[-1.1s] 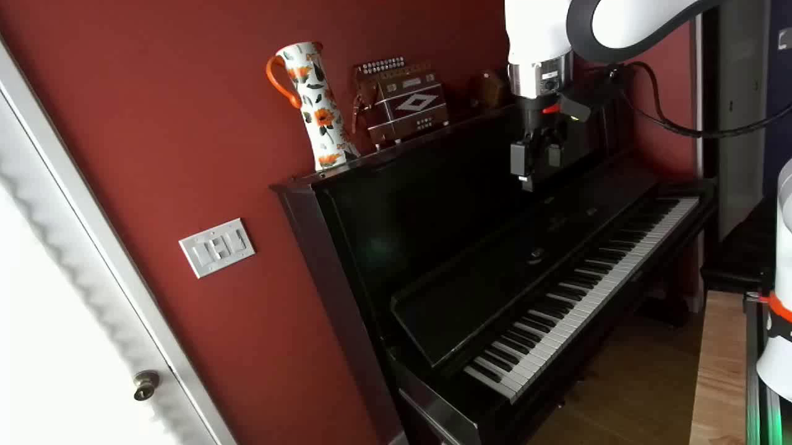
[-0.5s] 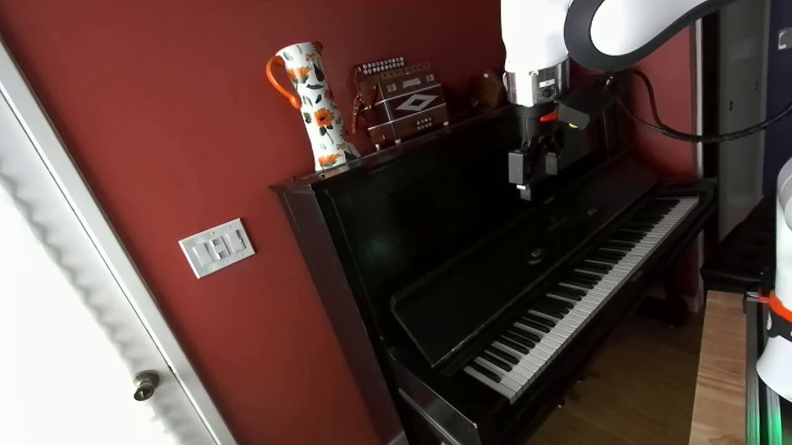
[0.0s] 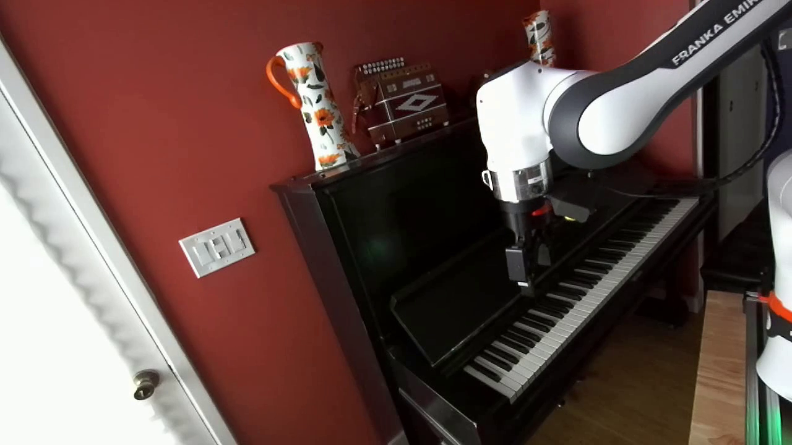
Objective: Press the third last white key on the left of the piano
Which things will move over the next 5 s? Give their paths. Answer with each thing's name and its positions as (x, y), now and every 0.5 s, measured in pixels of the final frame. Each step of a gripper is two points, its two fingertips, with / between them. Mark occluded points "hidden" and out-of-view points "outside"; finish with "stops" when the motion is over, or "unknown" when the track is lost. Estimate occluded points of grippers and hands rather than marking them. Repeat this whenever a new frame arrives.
gripper: (543, 264)/(529, 292) (554, 303)/(544, 336) (553, 304)/(543, 337) (551, 338)/(544, 368) (534, 356)/(531, 367) (525, 367)/(525, 367) (520, 378)/(520, 378) stops

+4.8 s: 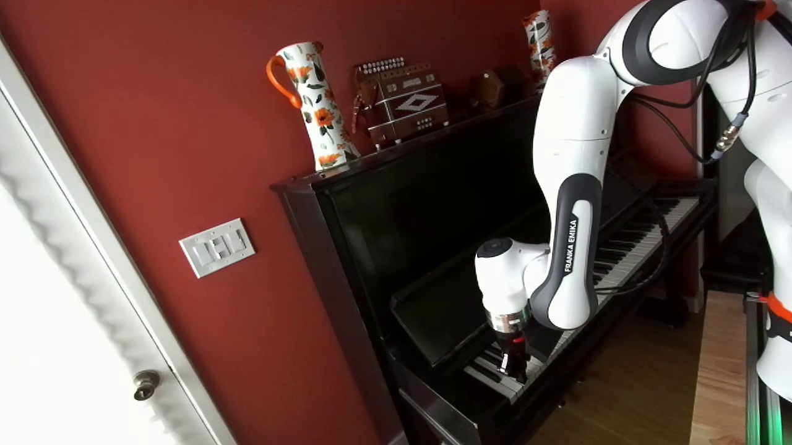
gripper: (521, 380)/(521, 380) (524, 383)/(524, 383) (524, 383)/(524, 383) (524, 383)/(524, 383) (520, 377)/(520, 378) (513, 369)/(513, 369) (513, 355)/(502, 367) (516, 338)/(496, 360) (517, 324)/(496, 349) (516, 319)/(493, 342) (523, 309)/(499, 333)

